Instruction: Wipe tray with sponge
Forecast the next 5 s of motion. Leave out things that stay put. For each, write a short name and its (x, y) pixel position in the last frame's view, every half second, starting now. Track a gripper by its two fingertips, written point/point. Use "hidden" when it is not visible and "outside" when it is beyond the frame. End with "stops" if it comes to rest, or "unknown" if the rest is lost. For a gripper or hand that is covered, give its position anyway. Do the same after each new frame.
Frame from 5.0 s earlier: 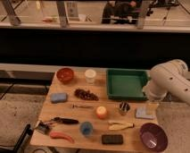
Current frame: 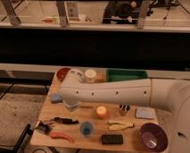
robot's right gripper: (74, 119)/(65, 98) (67, 119)/(59, 98) (67, 116)/(61, 96) (63, 113)/(57, 94) (61, 111)/(55, 93) (60, 109)/(53, 91) (58, 105)/(53, 88) (57, 105)/(52, 88) (62, 103)/(58, 89) (62, 100)/(59, 89) (60, 104)/(54, 87)

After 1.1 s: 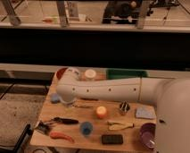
robot's right gripper: (68, 115)/(61, 96) (62, 113)/(56, 94) (61, 111)/(55, 93) (59, 108)/(53, 90) (58, 105)/(52, 88) (58, 104)/(53, 88) (61, 103)/(57, 89) (63, 101)/(60, 88) (58, 104)/(53, 87) (58, 104)/(53, 87) (60, 103)/(56, 86)

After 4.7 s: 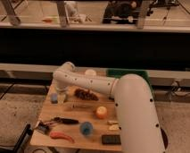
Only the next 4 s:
robot's right gripper: (58, 103)/(54, 86) (61, 103)/(58, 87) (62, 103)/(59, 87) (60, 104)/(57, 88) (59, 101)/(57, 92) (59, 97)/(58, 95) (59, 97)/(59, 96) stops

